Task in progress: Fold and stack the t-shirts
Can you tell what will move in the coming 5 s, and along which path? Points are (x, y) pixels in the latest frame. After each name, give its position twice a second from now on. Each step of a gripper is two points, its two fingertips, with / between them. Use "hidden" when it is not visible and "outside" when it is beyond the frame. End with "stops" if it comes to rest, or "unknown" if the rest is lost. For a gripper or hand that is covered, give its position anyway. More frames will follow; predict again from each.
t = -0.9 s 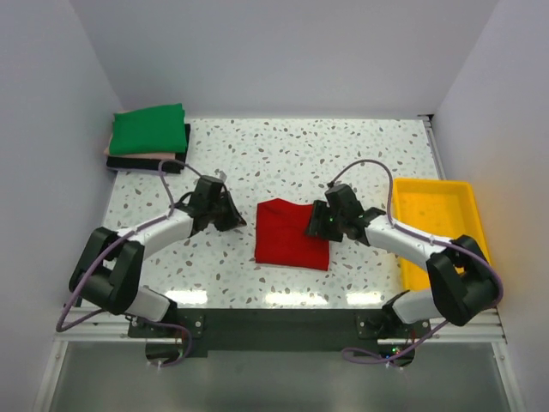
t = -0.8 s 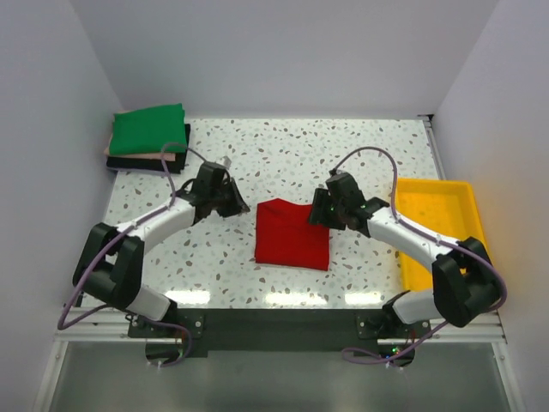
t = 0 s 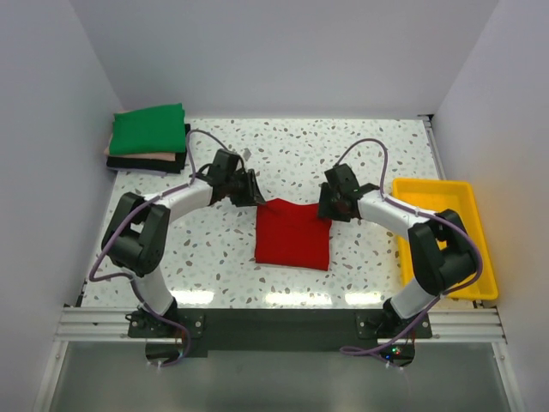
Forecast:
red folded t-shirt: (293, 234) (293, 234) (293, 234) (294, 233) (295, 229) (296, 226) (296, 226) (295, 225) (284, 215) (259, 190) (211, 152)
robot's left gripper: (258, 204)/(264, 202) (264, 204)/(268, 204) (267, 203)/(267, 203) (267, 203)/(267, 203) (263, 196)/(263, 196) (245, 189)/(260, 185) (251, 214)/(267, 211) (258, 220)/(272, 218) (272, 218)/(272, 218) (235, 174)/(235, 174) (191, 138)/(191, 138)
robot's right gripper: (320, 215)/(333, 217) (322, 213)/(334, 215) (320, 207)/(330, 209) (326, 208)/(326, 208) (329, 202)/(329, 202) (331, 190)/(344, 194) (327, 215)/(330, 215) (326, 218)/(329, 219) (324, 215)/(328, 216) (322, 191)/(333, 194) (319, 198)/(330, 200)

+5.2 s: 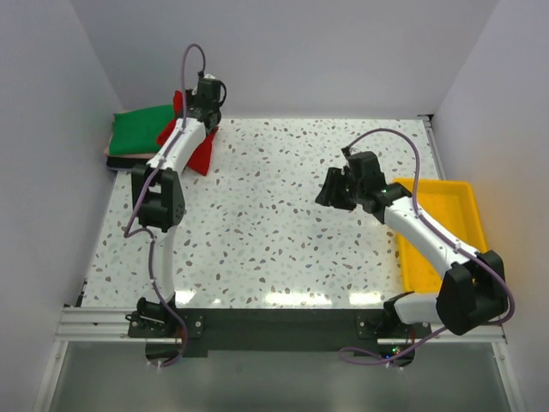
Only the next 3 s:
red folded t-shirt: (189, 137) (179, 118) (167, 112) (147, 124) stops
robot's left gripper: (179, 117)/(179, 117) (172, 97)/(172, 97) (150, 85)/(150, 85) (100, 106)/(126, 103) (119, 98)/(149, 89) (218, 172)/(246, 171) (234, 215)/(262, 221)
robot's right gripper: (317, 200)/(328, 202) (316, 203)/(327, 205) (316, 205)/(327, 207) (313, 210)/(324, 211) (312, 205)/(327, 206) (325, 195)/(343, 196) (344, 213)/(362, 214)

